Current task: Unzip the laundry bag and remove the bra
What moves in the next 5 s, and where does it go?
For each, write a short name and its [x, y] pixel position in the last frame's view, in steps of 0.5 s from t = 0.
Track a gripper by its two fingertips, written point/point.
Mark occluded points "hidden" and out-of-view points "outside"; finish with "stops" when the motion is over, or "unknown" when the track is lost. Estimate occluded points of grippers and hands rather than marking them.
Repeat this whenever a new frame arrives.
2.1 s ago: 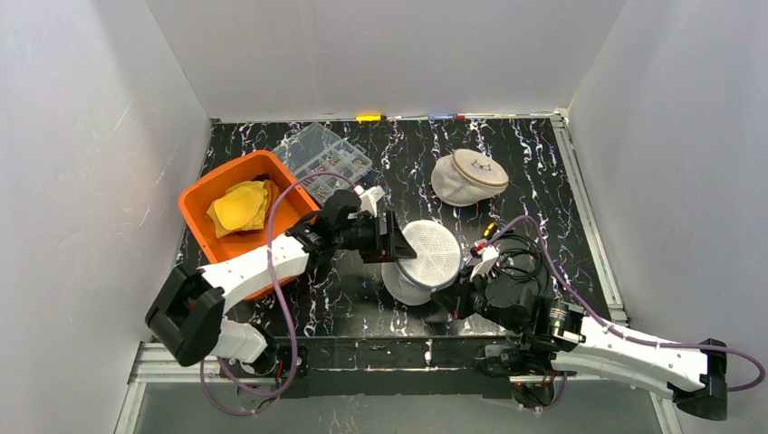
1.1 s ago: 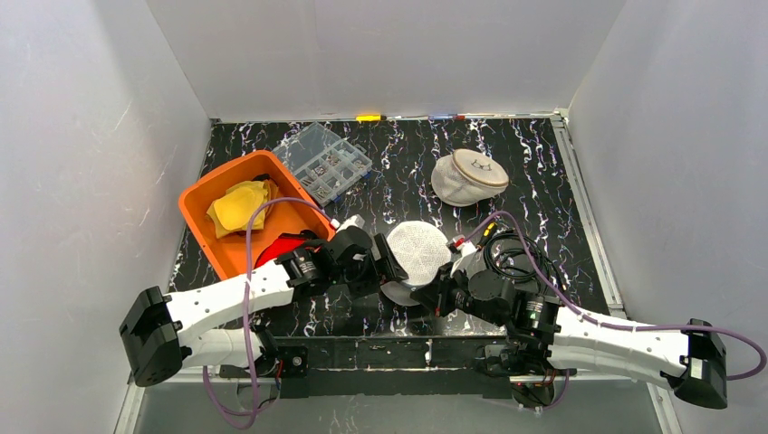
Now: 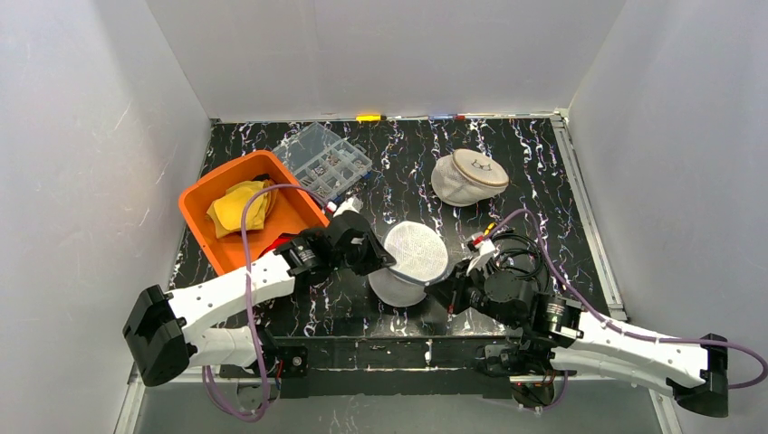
robot's left gripper: [390, 260]/[392, 260] [393, 253]/[395, 252] [387, 258]/[403, 256] [369, 274]/[395, 266] [379, 284]/[405, 277] [384, 271]/[395, 267] [385, 260]/[387, 260] [401, 239]/[403, 239] [390, 257]/[408, 257] [371, 277]/[397, 273] [380, 272]/[399, 267]
robot's right gripper: [426, 287]/[426, 287] [441, 283]/[441, 283] [436, 292]/[436, 292] [421, 291]/[421, 291] [409, 292]/[409, 292] [412, 292]/[412, 292] [428, 288]/[428, 288] [438, 280]/[438, 280] [429, 292]/[429, 292] [415, 291]/[415, 291] [408, 287]/[408, 287]

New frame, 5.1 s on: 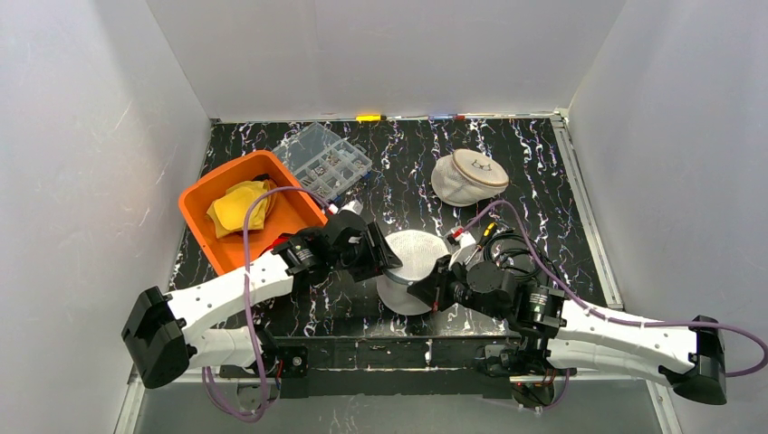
robot's left gripper: [382, 270]/[399, 265] [391, 260]/[393, 260] [398, 247]/[399, 247] [397, 260]/[414, 258] [369, 282]/[395, 272] [384, 285]/[411, 271] [395, 267]/[398, 265] [392, 262]/[394, 261] [386, 263]/[388, 262] [387, 258]/[388, 257] [389, 258]/[391, 257]
robot's right gripper: [408, 287]/[408, 287] [422, 288]/[422, 288] [441, 283]/[441, 283] [441, 288]/[441, 288] [428, 288]/[428, 288] [417, 291]/[417, 291] [426, 291]/[426, 291] [439, 290]/[439, 290] [432, 288]/[450, 286] [414, 283]/[430, 289] [415, 267]/[426, 279]

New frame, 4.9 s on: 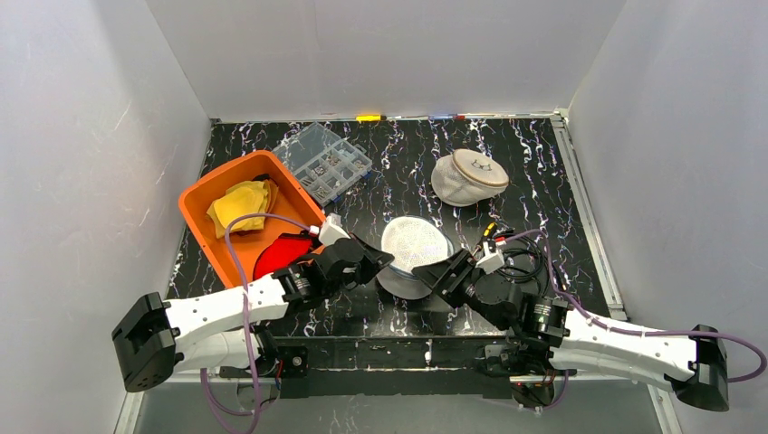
white mesh laundry bag with grey zipper: [414, 257] [412, 256] [402, 260] [390, 271] [389, 276] [395, 276] [392, 276] [373, 277] [379, 274] [393, 270] [395, 271]
robot's left gripper: [389, 258]/[391, 257] [389, 260]/[391, 259] [342, 271]/[372, 263] [304, 255]/[336, 252] [329, 277]/[359, 279] [344, 285]/[364, 286] [360, 279]/[362, 280] [359, 244]/[361, 245] [368, 246]/[370, 247] [381, 249]/[383, 249] [386, 252]/[387, 252]
robot's right gripper: [414, 269]/[426, 280] [419, 272]/[422, 275] [411, 266]/[411, 266] [395, 265]/[395, 265] [417, 287]/[417, 287] [422, 289]/[422, 289] [425, 291]/[425, 291] [422, 277]/[442, 266] [407, 265]/[428, 269] [389, 256]/[415, 259] [392, 253]/[418, 256]

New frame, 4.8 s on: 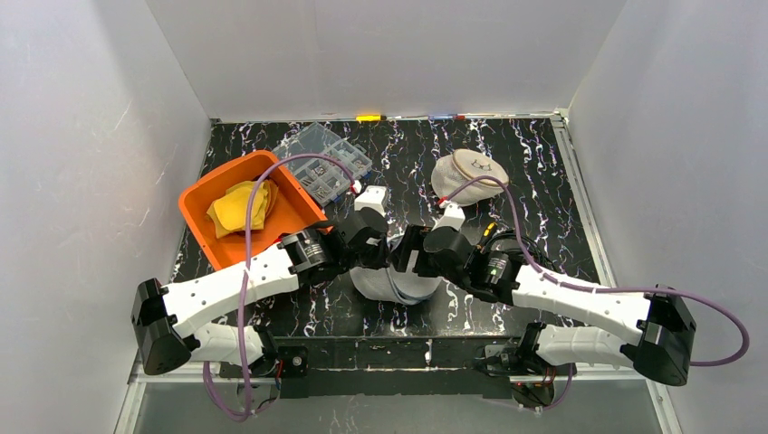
white mesh laundry bag with grey zipper: [394, 271] [397, 270] [401, 270] [402, 274] [401, 276] [400, 276] [400, 276] [404, 261] [411, 257] stops
dark red bra: hidden hidden [391, 272] [385, 275] [382, 276] [381, 276] [383, 274] [394, 259] [408, 257] stops
robot's left gripper: [385, 251]/[387, 251] [386, 251]/[388, 252] [377, 255]/[379, 255] [360, 263]/[361, 264] [352, 270]/[353, 270] [351, 270]/[353, 271] [351, 270]/[353, 270] [355, 263]/[357, 263] [369, 271]/[371, 272] stops
robot's right gripper: [390, 255]/[418, 258] [403, 253]/[409, 254] [448, 257]/[450, 257] [440, 268]/[464, 267] [402, 282]/[420, 287] [393, 282]/[408, 290] [399, 286]/[402, 288] [422, 254]/[422, 254] [441, 273]/[441, 273] [435, 260]/[458, 255] [406, 259]/[427, 252]

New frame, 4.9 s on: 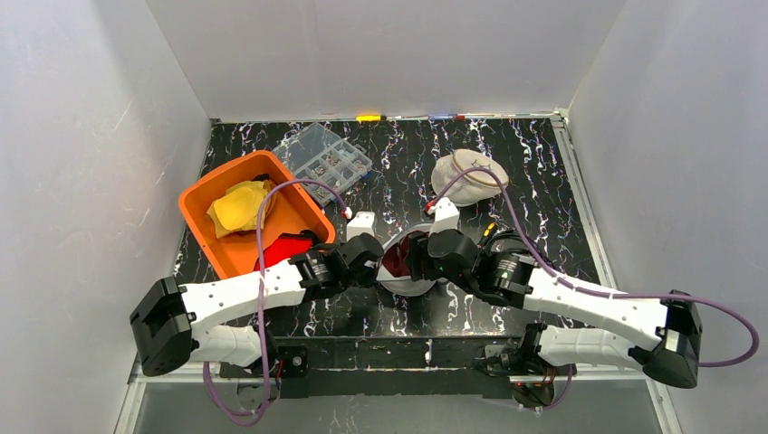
white mesh laundry bag with grey zipper: [412, 260] [416, 267] [416, 267] [415, 267] [413, 267] [414, 270] [417, 274] [418, 276] [407, 274] [403, 280] [409, 280]
robot's right gripper: [406, 259]/[426, 252] [422, 278]/[447, 272] [421, 270]/[447, 266] [426, 267]/[433, 267] [427, 263]/[427, 263] [407, 270]/[429, 263] [416, 267]/[445, 264] [415, 273]/[443, 269] [422, 270]/[422, 270] [418, 272]/[418, 272] [422, 248]/[422, 248]

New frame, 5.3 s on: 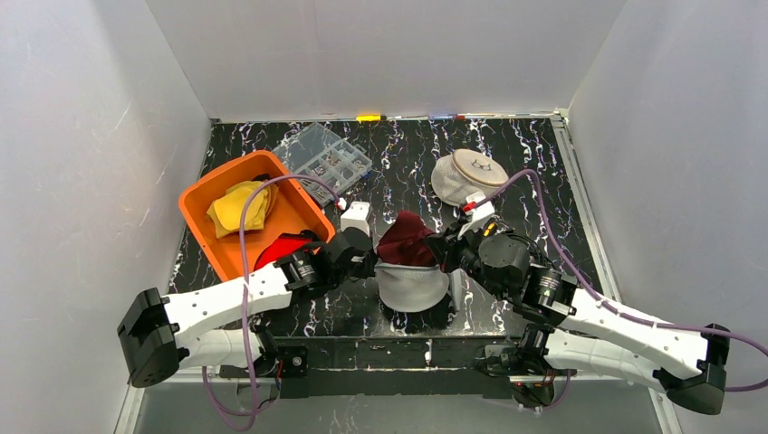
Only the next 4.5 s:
white mesh laundry bag with grey zipper: [414, 277] [418, 279] [416, 291] [415, 296] [416, 298] [422, 298] [425, 296] stops
dark red bra: [408, 245] [415, 259] [412, 274] [413, 280] [414, 281] [420, 278] [421, 269] [417, 259] [411, 251] [403, 239]
robot's left gripper: [372, 256]/[374, 256] [357, 260]/[378, 267] [373, 235]/[396, 265] [398, 253]/[411, 289] [411, 279]/[412, 284] [415, 274]/[415, 276] [413, 259]/[414, 261] [408, 246]/[409, 249] [404, 239]/[405, 241] [394, 226]/[395, 228]
robot's right gripper: [426, 236]/[426, 236] [436, 251]/[436, 251] [431, 261]/[431, 261] [428, 267]/[428, 267] [427, 267]/[427, 267] [421, 271]/[447, 251] [463, 248]/[487, 248] [464, 247]/[490, 254] [457, 252]/[484, 258] [459, 252]/[486, 258]

